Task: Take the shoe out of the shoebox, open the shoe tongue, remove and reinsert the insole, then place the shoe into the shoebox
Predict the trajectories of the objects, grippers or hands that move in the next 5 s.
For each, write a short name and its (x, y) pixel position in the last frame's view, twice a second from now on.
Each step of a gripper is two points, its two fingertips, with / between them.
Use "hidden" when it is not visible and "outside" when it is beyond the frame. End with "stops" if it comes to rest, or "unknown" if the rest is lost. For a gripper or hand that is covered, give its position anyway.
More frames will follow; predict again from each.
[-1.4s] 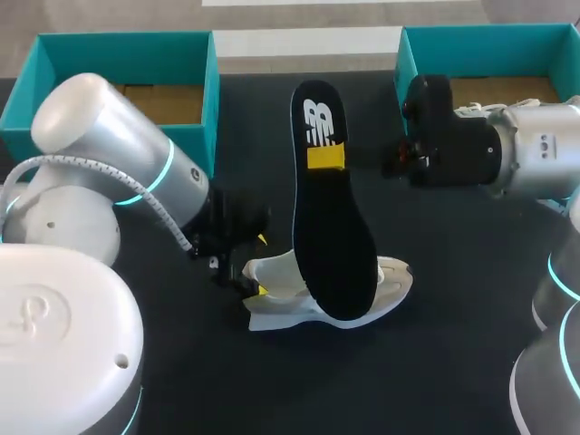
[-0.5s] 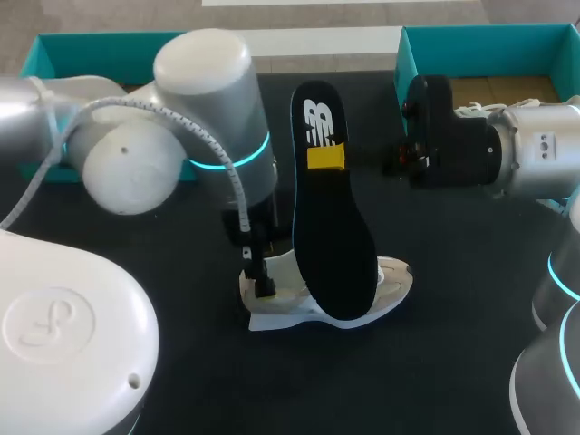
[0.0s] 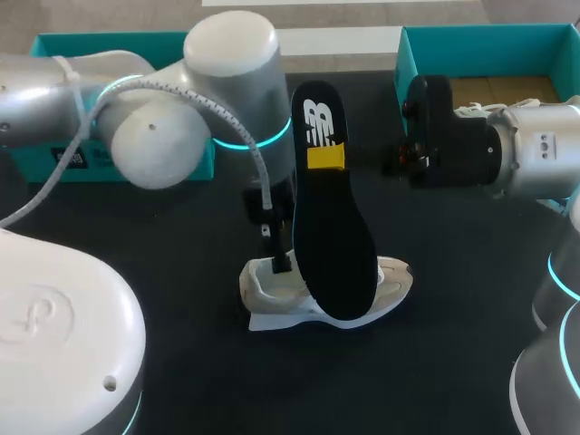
white and beige sneaker: (322, 290) (321, 287) (319, 285) (318, 282) (302, 269) (292, 264) (290, 266) (291, 274) (291, 279) stops
robot's left gripper: (276, 235)/(283, 276) (296, 250)/(300, 267) (304, 264)/(307, 273) (304, 267)/(304, 269) (293, 249)/(292, 250) (291, 250)/(289, 250) (294, 246)/(292, 245) (300, 256)/(298, 256) (300, 266)/(298, 266) (319, 260)/(294, 254) (331, 212)/(284, 212)

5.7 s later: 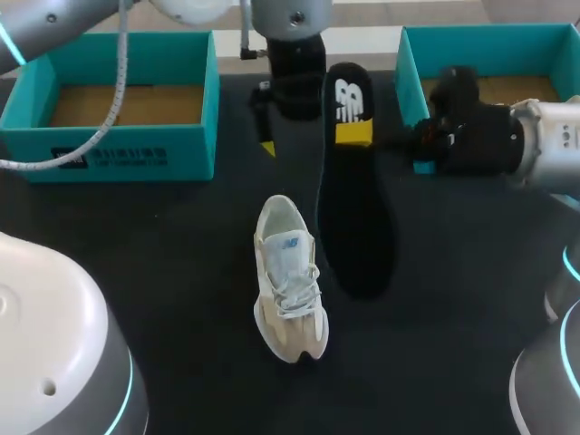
black and blue insole: (354, 187) (397, 169) (416, 158) (418, 150) (418, 139) (409, 137) (385, 135) (358, 133) (335, 135) (321, 135) (300, 137)
robot's left gripper: (328, 147)/(276, 156) (307, 126)/(254, 142) (299, 119)/(249, 142) (305, 110)/(259, 138) (303, 89)/(269, 128) (304, 86)/(287, 129) (315, 110)/(301, 150) (321, 130)/(315, 159) (332, 136)/(328, 152) (331, 142)/(330, 145) (300, 142)/(300, 145)
robot's right gripper: (334, 140)/(334, 141) (386, 119)/(385, 120) (397, 111)/(397, 112) (405, 104)/(405, 105) (408, 91)/(408, 92) (404, 89)/(404, 90) (388, 88)/(388, 90) (348, 92)/(348, 93) (320, 94)/(320, 96) (318, 89)/(317, 104) (347, 84)/(344, 128)

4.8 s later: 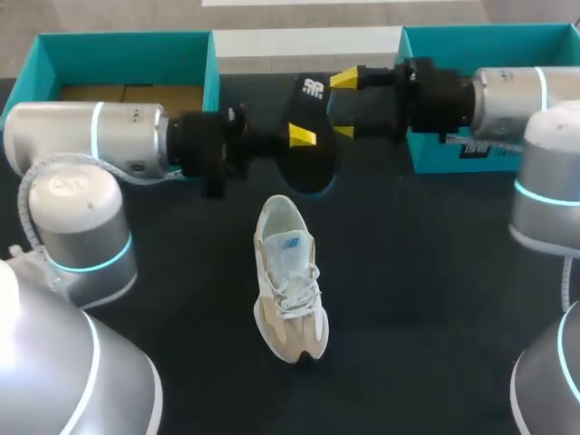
black and blue insole: (308, 136) (289, 138) (288, 138) (289, 139) (291, 135) (290, 129) (287, 126) (287, 123) (288, 126) (287, 133) (293, 143)
robot's left gripper: (314, 145)/(313, 148) (294, 144)/(294, 147) (294, 145)/(294, 147) (293, 144)/(293, 147) (298, 138)/(297, 141) (295, 127)/(294, 131) (291, 122)/(291, 126) (292, 111)/(292, 113) (294, 112)/(294, 112) (293, 112)/(294, 110) (298, 117)/(298, 115)
robot's right gripper: (331, 90)/(330, 123) (349, 82)/(345, 128) (376, 101)/(373, 143) (391, 99)/(388, 141) (391, 100)/(388, 142) (391, 100)/(388, 142) (391, 100)/(388, 142) (391, 100)/(388, 142) (391, 100)/(388, 142) (391, 100)/(388, 142) (379, 104)/(384, 144)

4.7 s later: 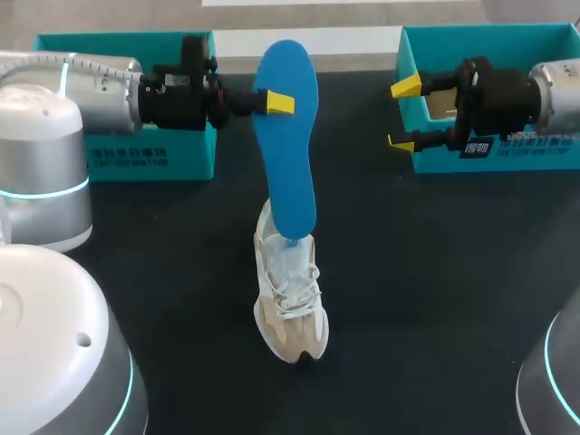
black and blue insole: (287, 136) (297, 148) (306, 161) (313, 169) (317, 172) stops
robot's left gripper: (292, 111)/(293, 109) (305, 125)/(304, 122) (315, 135)/(315, 132) (317, 138)/(317, 135) stops
robot's right gripper: (391, 100)/(388, 142) (368, 104)/(381, 142) (362, 105)/(390, 143) (337, 118)/(379, 141) (316, 120)/(369, 136) (310, 120)/(369, 128) (299, 135)/(358, 136) (289, 137)/(348, 135) (289, 138)/(348, 136) (312, 129)/(367, 133) (342, 122)/(390, 136)

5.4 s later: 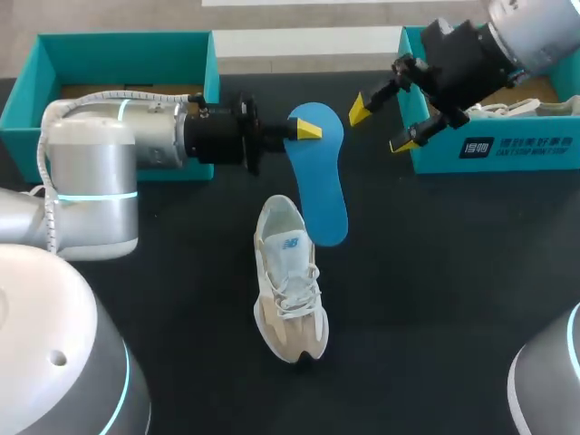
black and blue insole: (317, 174) (317, 174) (317, 174) (316, 170) (315, 166) (308, 135) (305, 121) (303, 108) (302, 113) (300, 123) (298, 126)
robot's left gripper: (320, 140)/(321, 137) (320, 140)/(321, 137) (320, 140)/(321, 137) (320, 140)/(321, 137) (320, 135)/(320, 132) (312, 113)/(312, 112) (308, 98)/(308, 98) (310, 97)/(310, 98) (308, 123)/(308, 126) (304, 128)/(304, 132) (303, 131)/(304, 135)
robot's right gripper: (352, 127)/(389, 150) (357, 118)/(382, 146) (375, 128)/(388, 159) (386, 129)/(391, 163) stops

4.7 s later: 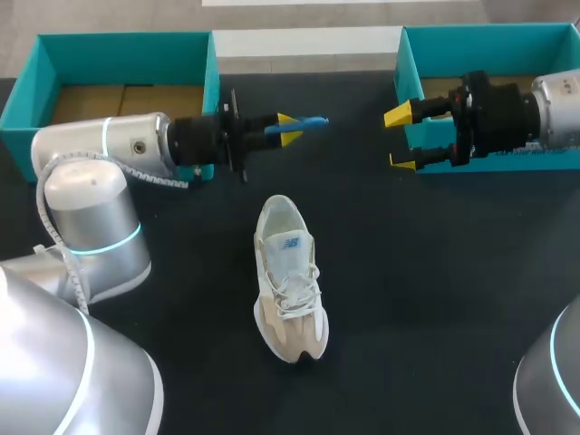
black and blue insole: (297, 125) (298, 127) (299, 128) (301, 126) (306, 123) (321, 121) (336, 119) (343, 117) (346, 119) (347, 121) (347, 113)
robot's left gripper: (303, 129)/(303, 132) (304, 133)/(304, 136) (303, 134)/(303, 137) (306, 134)/(307, 137) (306, 135)/(306, 137) (326, 137)/(326, 139) (343, 133)/(342, 135) (349, 131)/(349, 133) (351, 131)/(351, 133) (345, 119)/(345, 137) (307, 108)/(304, 156)
robot's right gripper: (385, 128)/(390, 162) (384, 128)/(389, 162) (384, 128)/(389, 162) (384, 128)/(389, 162) (381, 129)/(387, 163) (354, 130)/(360, 161) (343, 142)/(345, 156) (340, 145)/(341, 154) (341, 148)/(341, 150) (342, 150)/(342, 151) (341, 144)/(342, 145)

